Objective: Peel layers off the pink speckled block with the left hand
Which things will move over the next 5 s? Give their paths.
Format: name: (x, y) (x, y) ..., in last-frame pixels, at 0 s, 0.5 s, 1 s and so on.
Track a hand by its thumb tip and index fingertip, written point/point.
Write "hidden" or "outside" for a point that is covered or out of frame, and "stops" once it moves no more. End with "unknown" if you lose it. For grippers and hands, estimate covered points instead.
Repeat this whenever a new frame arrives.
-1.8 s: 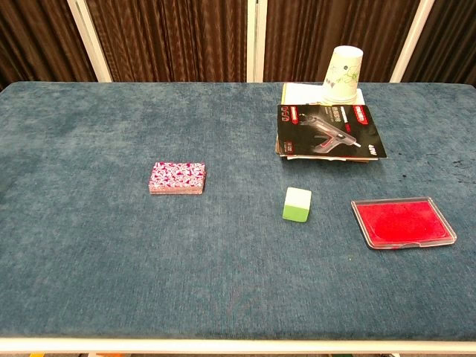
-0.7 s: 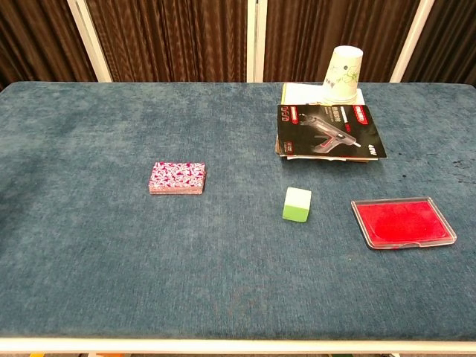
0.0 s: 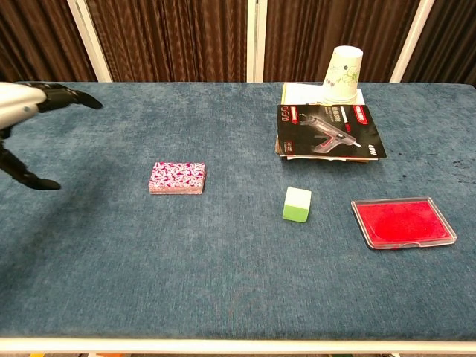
left robot hand: (59, 187)/(101, 106) (114, 181)/(147, 119) (144, 190)/(175, 135) (166, 195)/(193, 146) (174, 196)/(197, 148) (175, 189)/(196, 146) (173, 188)/(192, 147) (172, 191)/(191, 151) (173, 192)/(191, 152) (173, 190)/(187, 158) (171, 188)/(183, 159)

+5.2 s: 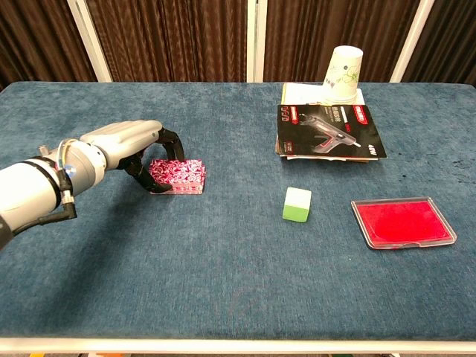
pink speckled card stack: (176, 173) (173, 170) (145, 149) (117, 138) (119, 148) (119, 150) (119, 150) (119, 150) (119, 150) (119, 150) hidden
left robot hand: (171, 187)/(181, 160) (169, 184)/(178, 158) (141, 162)/(147, 137) (112, 151)/(119, 123) (111, 159)/(120, 123) (132, 155)/(142, 114) (153, 172)/(168, 128) (163, 188)/(180, 143) (167, 193)/(184, 149) (169, 193)/(185, 151) (172, 195)/(188, 151)

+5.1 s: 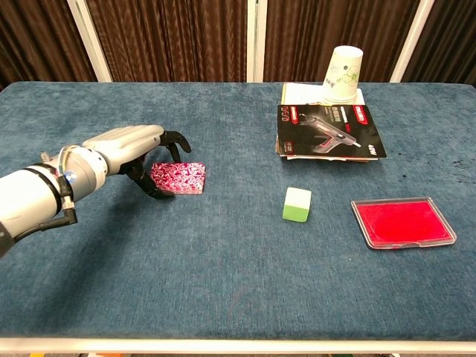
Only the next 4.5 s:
pink speckled card stack: (177, 178) (177, 178) (177, 177) (178, 177) (177, 175) (179, 165) (185, 150) (191, 143) (196, 145) (196, 145)
left robot hand: (173, 195)/(189, 151) (177, 193)/(192, 151) (179, 191)/(192, 152) (177, 190)/(191, 154) (178, 188)/(189, 153) (181, 178)/(191, 147) (187, 162)/(195, 133) (192, 152)/(199, 122) (191, 148)/(201, 113) (135, 128)/(150, 82)

